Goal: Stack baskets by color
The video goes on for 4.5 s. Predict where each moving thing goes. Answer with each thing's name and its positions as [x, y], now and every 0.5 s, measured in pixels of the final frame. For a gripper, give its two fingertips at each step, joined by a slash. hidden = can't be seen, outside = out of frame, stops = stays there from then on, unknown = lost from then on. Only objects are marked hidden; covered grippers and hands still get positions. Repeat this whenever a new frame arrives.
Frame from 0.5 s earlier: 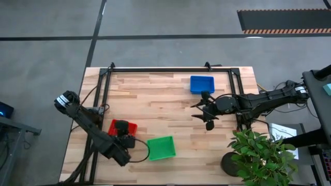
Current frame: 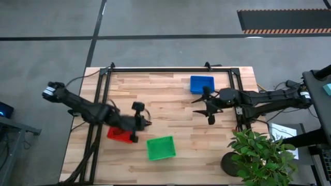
robot's left gripper: [152, 124]/[151, 124] [144, 110]/[144, 110] [136, 109]/[136, 109] [129, 107]/[129, 107] [128, 104]/[128, 104] [129, 105]/[129, 105] [131, 106]/[131, 106] stops
robot's right gripper: [192, 111]/[191, 104] [201, 107]/[201, 100] [209, 107]/[209, 101] [210, 108]/[210, 103] [210, 111]/[209, 107] stops

